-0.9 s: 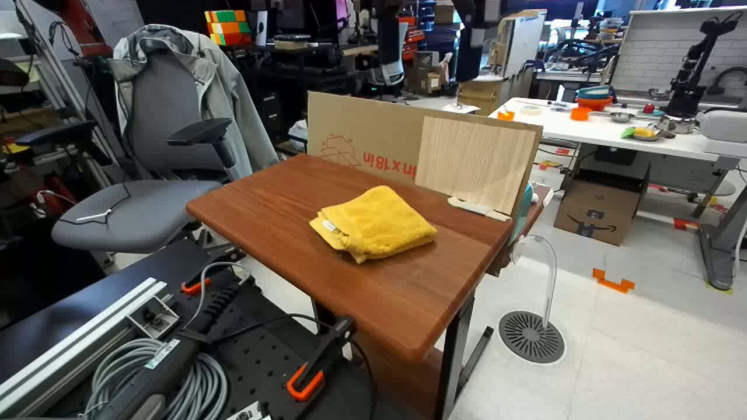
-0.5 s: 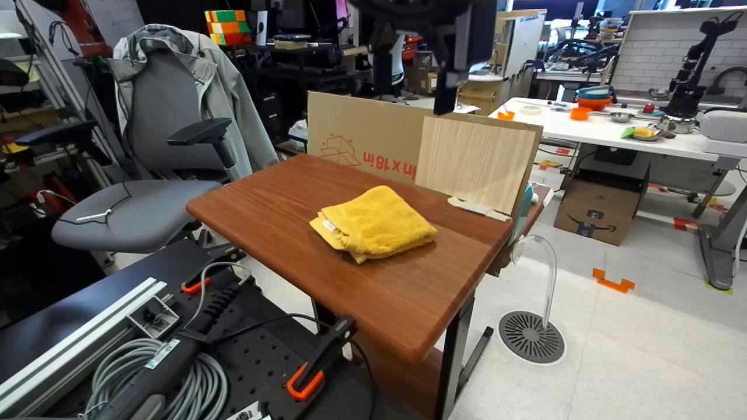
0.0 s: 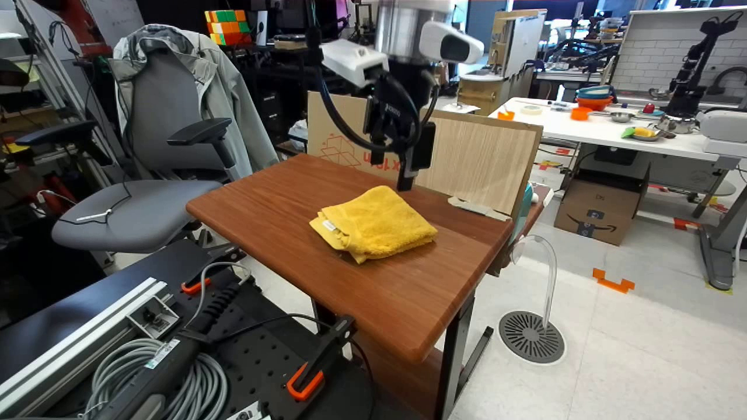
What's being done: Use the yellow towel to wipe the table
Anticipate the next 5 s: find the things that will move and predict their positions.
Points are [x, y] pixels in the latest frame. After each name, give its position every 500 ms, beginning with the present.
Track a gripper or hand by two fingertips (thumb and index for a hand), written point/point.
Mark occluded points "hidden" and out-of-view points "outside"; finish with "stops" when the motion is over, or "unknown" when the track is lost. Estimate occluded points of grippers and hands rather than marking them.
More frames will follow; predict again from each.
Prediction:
yellow towel: [373, 223] [373, 223] [372, 224] [379, 228] [401, 240] [392, 259] [377, 260] [343, 215] [357, 192] [328, 182] [270, 196]
human hand: outside outside outside [695, 83]/[691, 88] [674, 90]/[670, 94] [664, 90]/[659, 94] [659, 90]/[652, 94] [664, 92]/[658, 97] [661, 91]/[655, 95] [689, 82]/[683, 86] outside
gripper: [404, 189]/[378, 165] [407, 205]/[384, 182] [404, 224]/[383, 198] [385, 251]/[369, 223] [435, 275]/[418, 240] [448, 296]/[426, 258] [390, 298]/[360, 268] [358, 238]/[338, 220] [378, 213]/[366, 197] [340, 199]/[325, 186] [293, 213]/[270, 202]

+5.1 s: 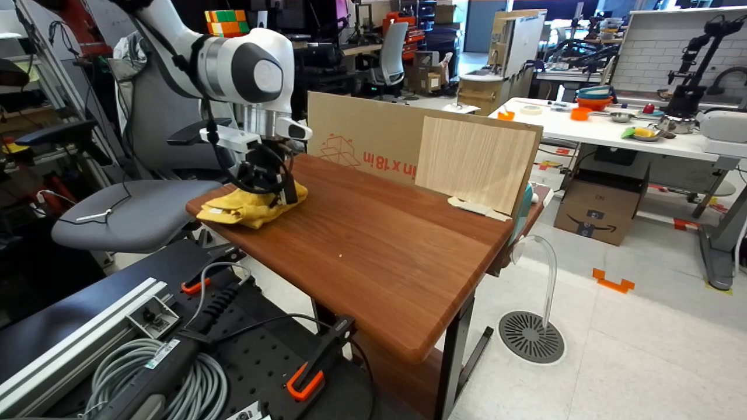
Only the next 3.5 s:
yellow towel: [253, 203] [254, 200] [293, 182] [342, 178] [379, 206] [415, 233] [431, 250] [431, 258]
gripper: [278, 220]/[253, 209] [272, 220]/[250, 208] [303, 197]/[289, 179] [364, 191]/[355, 170] [443, 219]/[434, 193] [449, 236]/[435, 214] [449, 272]/[429, 251] [446, 218]/[424, 197]

